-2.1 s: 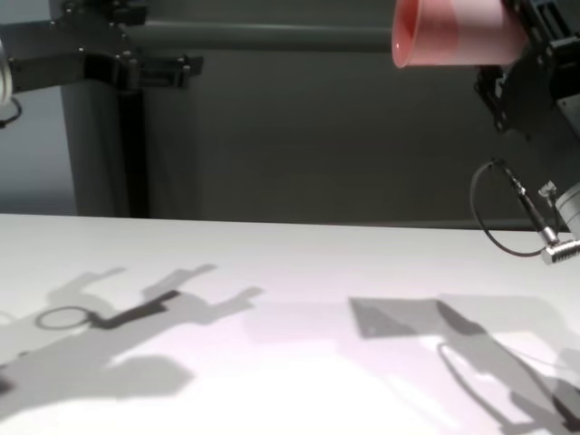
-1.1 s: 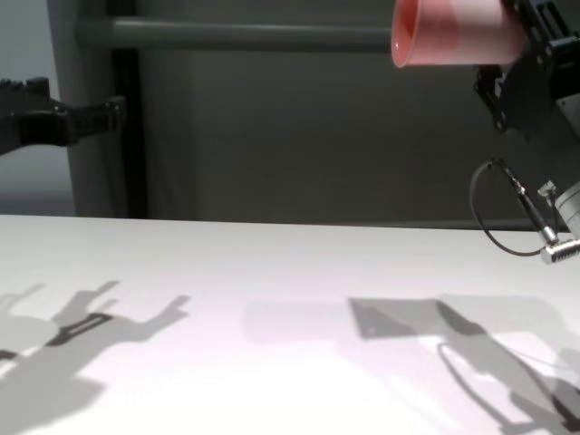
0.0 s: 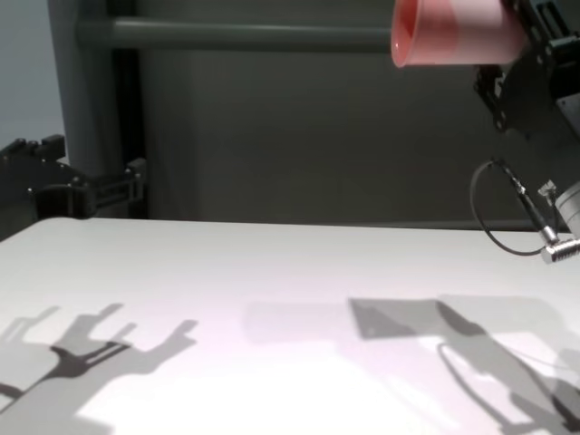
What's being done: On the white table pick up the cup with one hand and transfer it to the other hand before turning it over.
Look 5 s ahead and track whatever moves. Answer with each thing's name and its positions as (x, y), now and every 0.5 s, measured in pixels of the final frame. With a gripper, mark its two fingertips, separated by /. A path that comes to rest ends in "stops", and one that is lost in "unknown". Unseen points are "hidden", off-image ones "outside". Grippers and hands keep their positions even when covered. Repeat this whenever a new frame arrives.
pink plastic cup: (458, 29) (458, 29) (458, 29) (430, 35) (403, 40) (375, 46) (332, 84) (334, 134) (335, 180) (325, 219) (314, 255)
robot's left gripper: (63, 146)/(138, 167) (86, 167)/(159, 186) (106, 176)/(178, 192) stops
robot's right gripper: outside/(480, 33) outside/(480, 33) outside/(480, 33) outside/(480, 32) outside/(467, 24) outside/(408, 27) (333, 29)/(368, 52) (324, 86)/(365, 92) (322, 142)/(364, 140) (306, 187)/(347, 179) (289, 224)/(329, 209)

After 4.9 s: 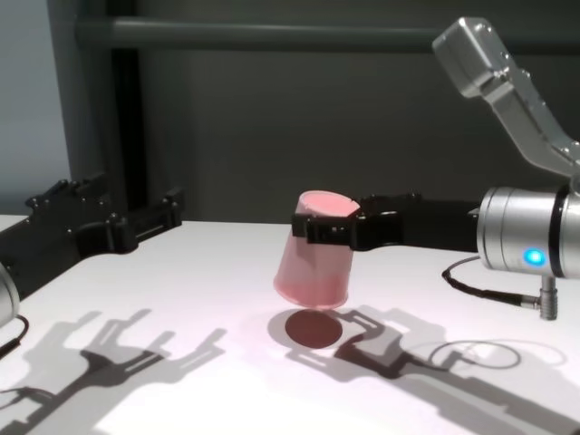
pink plastic cup: (317, 250) (303, 275) (291, 297) (290, 303) stops
robot's right gripper: (292, 218)/(333, 204) (273, 246)/(313, 227) (260, 267)/(301, 244) (257, 267)/(307, 242) (272, 196)/(331, 182) (349, 151)/(413, 146) (430, 158)/(497, 155) (483, 165)/(552, 167) (485, 171)/(555, 175) (457, 175)/(526, 178) (434, 188)/(503, 189)

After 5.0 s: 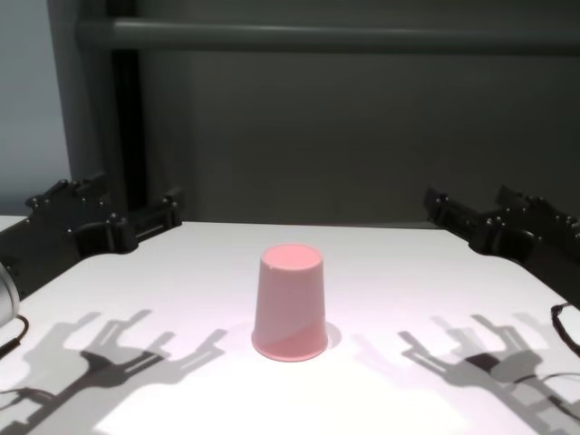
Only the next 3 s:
robot's right gripper: (434, 188)/(503, 189) (426, 199)/(494, 198) (427, 196)/(495, 196) stops

